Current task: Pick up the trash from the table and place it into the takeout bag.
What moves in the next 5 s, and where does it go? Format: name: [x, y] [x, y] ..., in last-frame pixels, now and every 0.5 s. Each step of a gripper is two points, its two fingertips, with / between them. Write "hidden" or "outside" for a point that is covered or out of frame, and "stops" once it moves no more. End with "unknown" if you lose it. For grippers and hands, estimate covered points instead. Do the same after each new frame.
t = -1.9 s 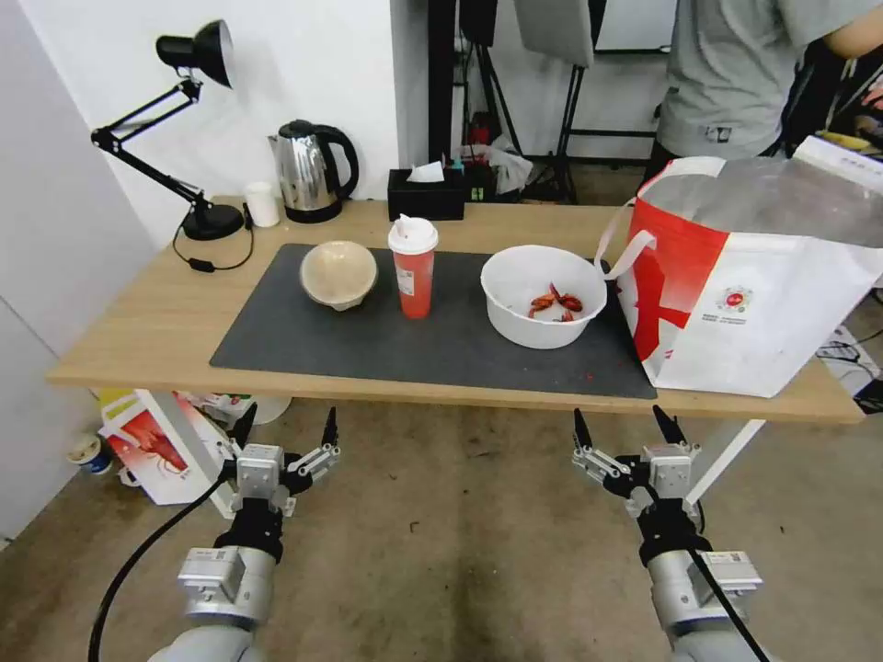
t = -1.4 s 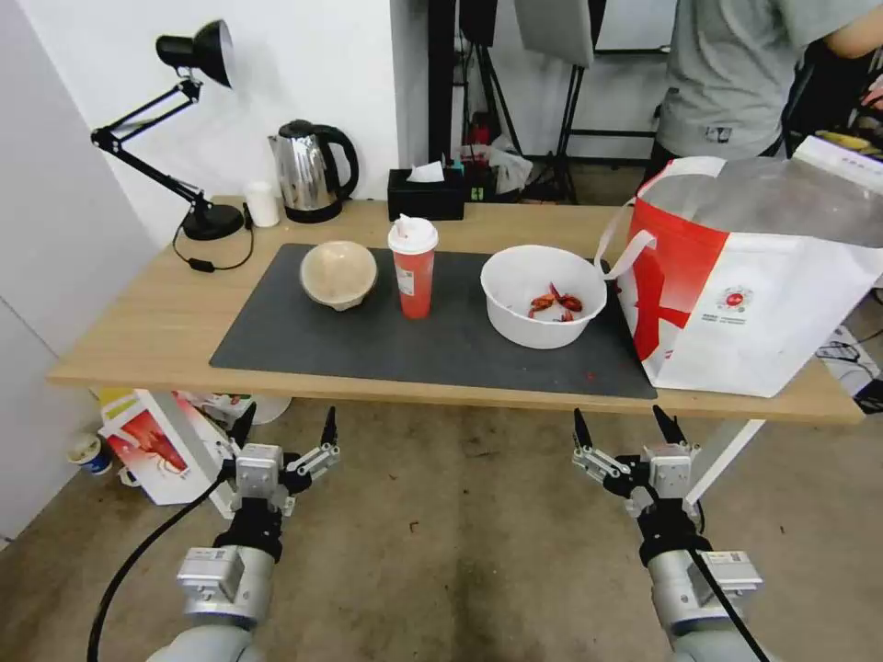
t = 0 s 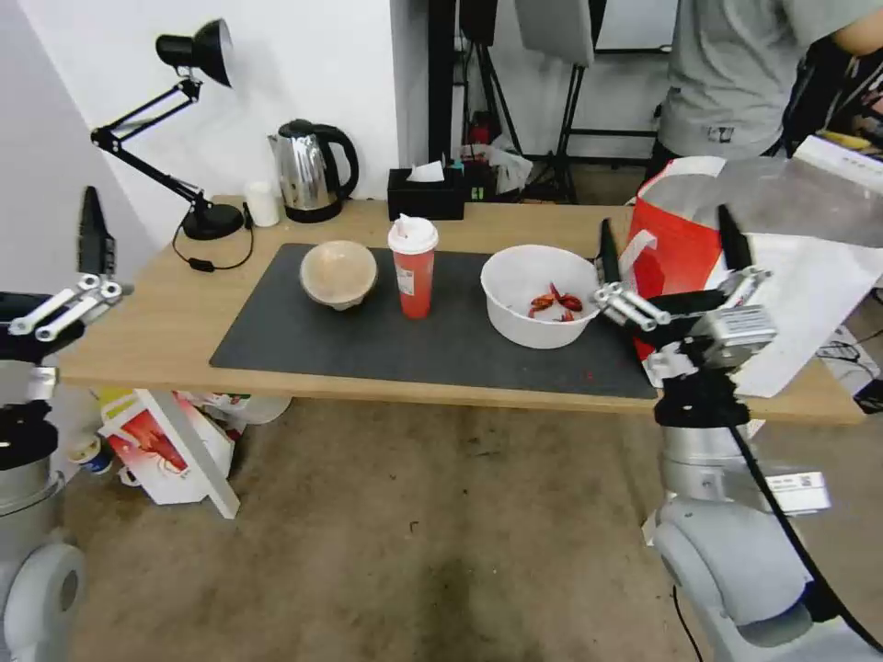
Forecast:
robot's left gripper: outside/[83, 191] [52, 202]/[187, 226] [136, 217]/[250, 249] [151, 222]/[262, 257] [143, 225]/[255, 259] [157, 232]/[268, 266] [180, 240]/[284, 272] [221, 243]/[317, 276] [238, 243]/[331, 276] [246, 245]/[340, 280] [244, 248]/[339, 284]
robot's right gripper: [727, 203]/[612, 218] [663, 233]/[564, 250] [638, 243]/[548, 260] [616, 252]/[534, 276] [587, 246]/[517, 281] [583, 213]/[523, 259] [576, 229]/[533, 284] [583, 266]/[549, 320] [583, 277]/[551, 331] [585, 283]/[553, 334] [579, 278]/[548, 326]

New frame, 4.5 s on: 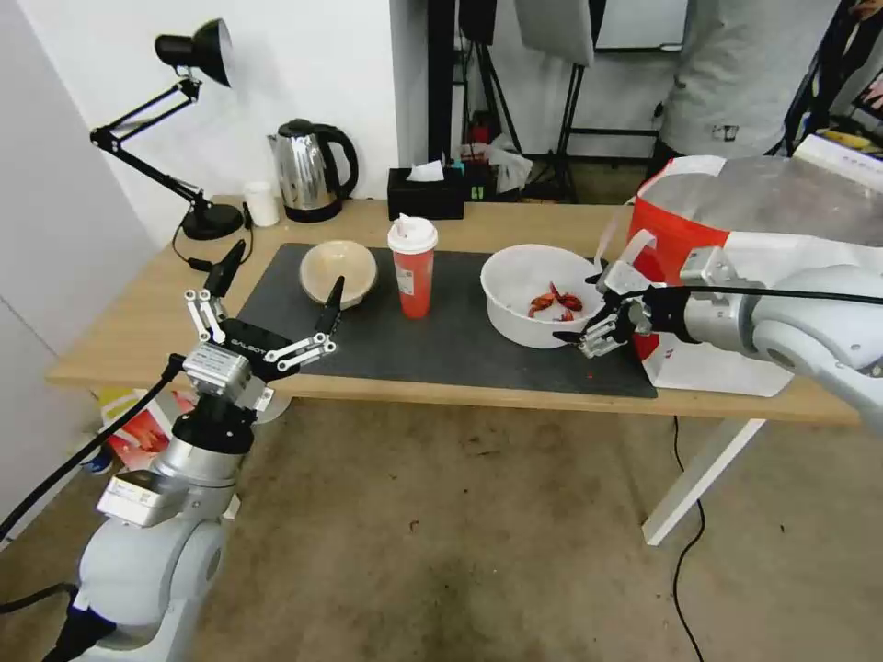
white plastic takeout bowl: [544, 295] [544, 295] [544, 295] [544, 295] [544, 295] [544, 295] [544, 295] [551, 292] [560, 288] [561, 279] [558, 275]
robot's right gripper: [585, 283]/[553, 334] [579, 278]/[548, 326] [558, 279]/[528, 325] [549, 286]/[521, 332] [542, 290]/[515, 335] [538, 295]/[512, 338] [540, 291]/[514, 332] [528, 298]/[506, 334] [523, 306]/[513, 322] [527, 297]/[527, 297] [525, 296]/[525, 297]

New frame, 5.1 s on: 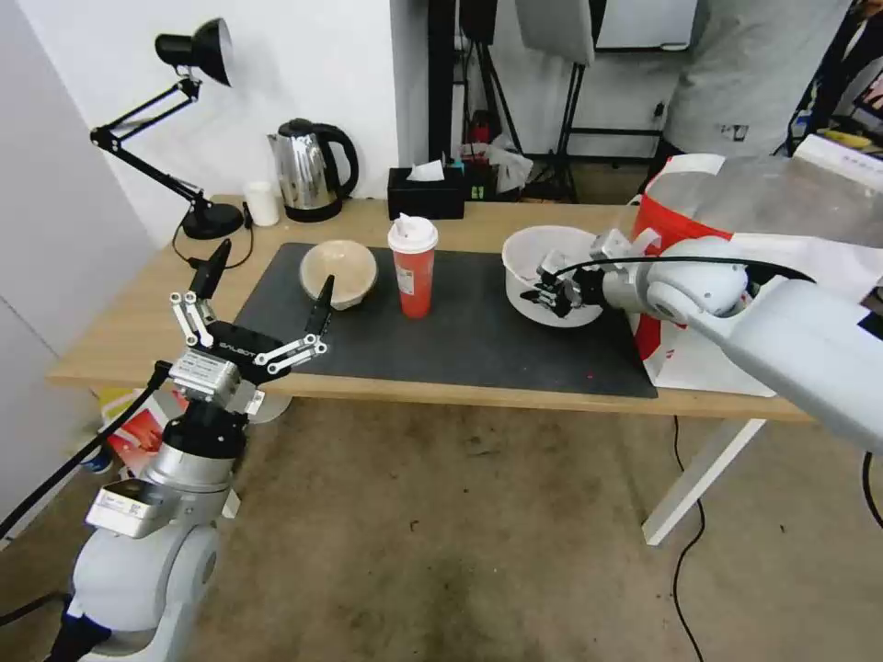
white plastic takeout bowl: [557, 274] [530, 270] [525, 257] [538, 235] [551, 203] [572, 173] [603, 143] [635, 112] [658, 102] [678, 96] [707, 95]
robot's right gripper: [522, 295]/[522, 295] [488, 297]/[488, 297] [489, 284]/[489, 284] [501, 261]/[501, 261] [509, 227]/[509, 227] [526, 196]/[526, 197] [552, 165]/[552, 165] [584, 130]/[584, 130] [609, 123]/[609, 123] [619, 121]/[619, 122] [641, 112]/[641, 112]

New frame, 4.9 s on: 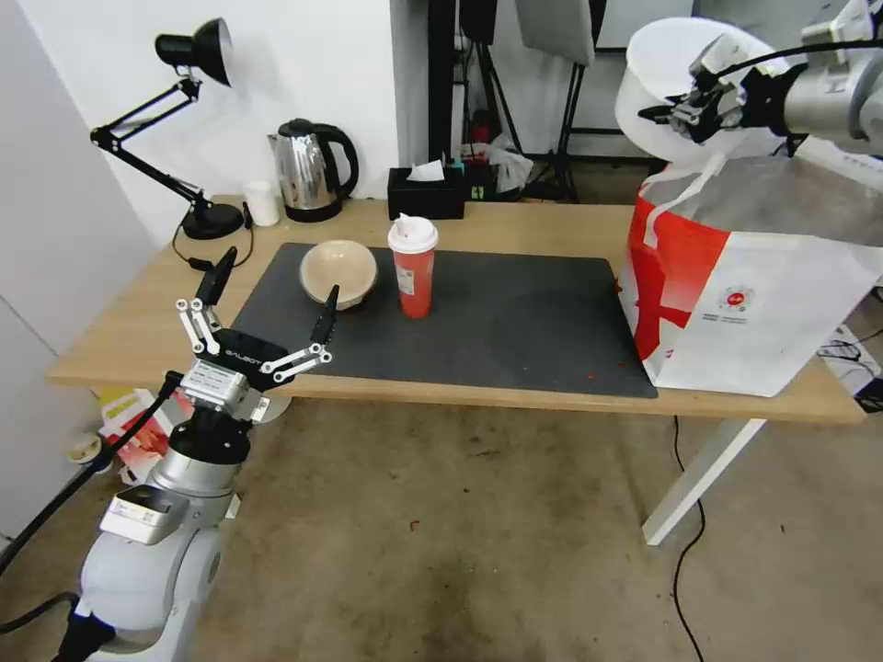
white plastic takeout bowl: [702, 91] [725, 111] [750, 131] [777, 150] [775, 151] [730, 203] [703, 244] [706, 254] [709, 265] hidden hidden
robot's left gripper: [238, 252]/[335, 289] [238, 253]/[334, 289] [240, 253]/[337, 290] [247, 254]/[343, 292] [246, 253]/[342, 292] [246, 253]/[342, 292] [245, 252]/[341, 291] [245, 251]/[341, 290] [242, 248]/[338, 286] [242, 249]/[336, 285] [223, 248]/[319, 279]
robot's right gripper: [636, 112]/[635, 112] [669, 133]/[669, 133] [690, 159]/[690, 159] [714, 175]/[713, 175] [711, 175]/[711, 175] [720, 160]/[696, 187] [732, 148]/[686, 201] [728, 152]/[682, 206] [698, 47]/[632, 105] [683, 22]/[608, 83] [636, 64]/[553, 122]

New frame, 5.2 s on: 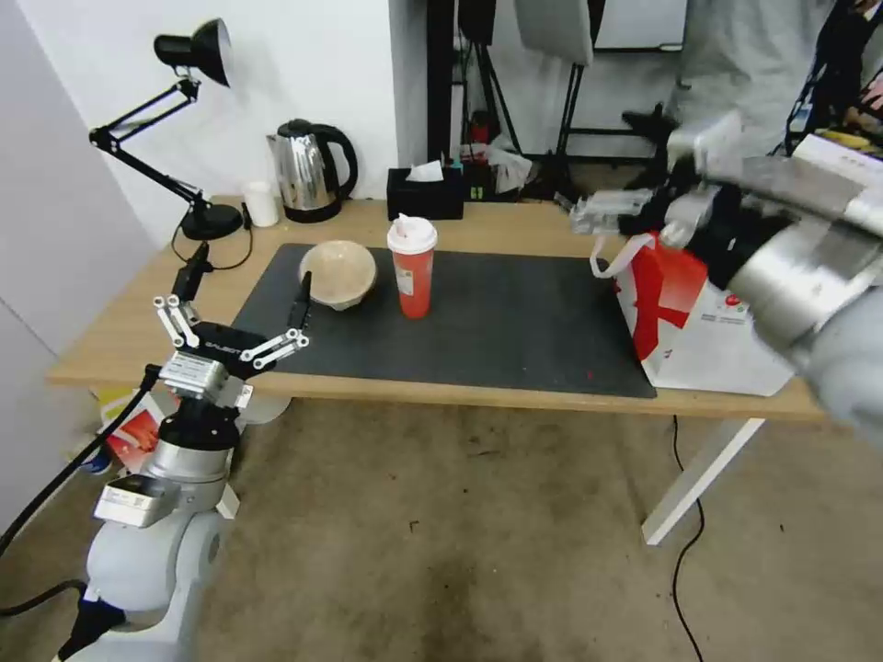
robot's left gripper: [210, 247]/[308, 275] [186, 252]/[285, 273] [186, 256]/[285, 275] [176, 256]/[276, 274] [140, 263]/[246, 277] [142, 265]/[248, 280] [137, 278]/[243, 291] [127, 291]/[234, 303] [135, 293]/[241, 305] [155, 297]/[255, 309] [168, 300]/[265, 312]
robot's right gripper: [622, 116]/[541, 169] [631, 191]/[538, 231] [687, 244]/[580, 264] [696, 311]/[587, 315] [641, 374]/[540, 382] [638, 379]/[537, 388] [638, 376]/[537, 386] [611, 353]/[515, 370] [578, 312]/[495, 336] [554, 309]/[481, 331] [518, 311]/[453, 334]

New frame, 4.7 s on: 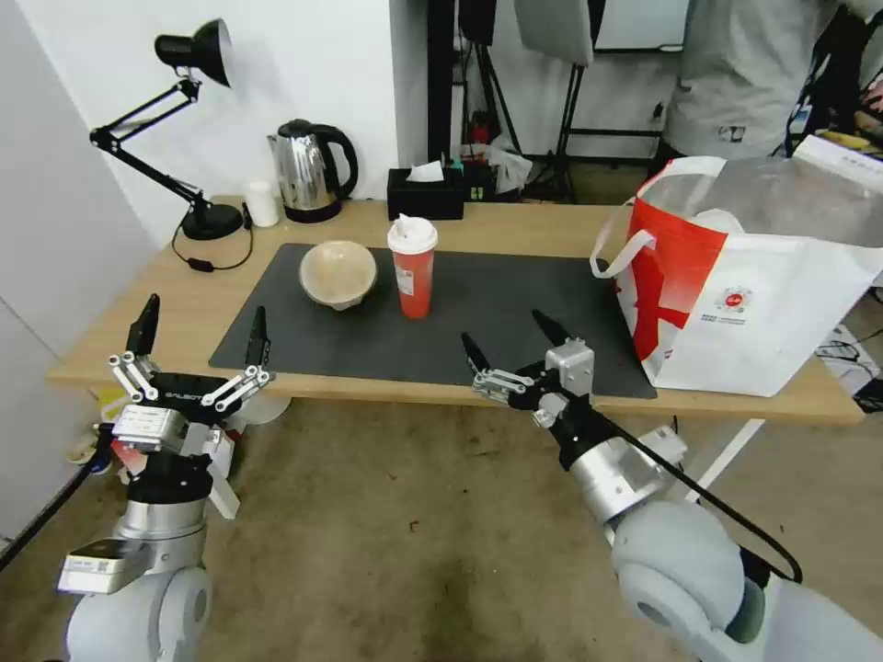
robot's left gripper: [159, 298]/[260, 310] [178, 301]/[274, 312] [183, 305]/[276, 316] [182, 308]/[275, 318] [179, 308]/[272, 317] [181, 307]/[274, 318] [183, 309]/[275, 319] [183, 312]/[275, 322] [179, 314]/[271, 323] [172, 316]/[265, 324] [170, 317]/[263, 325]
robot's right gripper: [535, 313]/[466, 335] [509, 305]/[446, 328] [499, 296]/[437, 319] [485, 290]/[426, 313] [475, 276]/[417, 299] [469, 272]/[411, 294] [462, 273]/[407, 294] [460, 268]/[408, 288] [455, 264]/[403, 284] [449, 267]/[399, 286] [454, 261]/[405, 279]

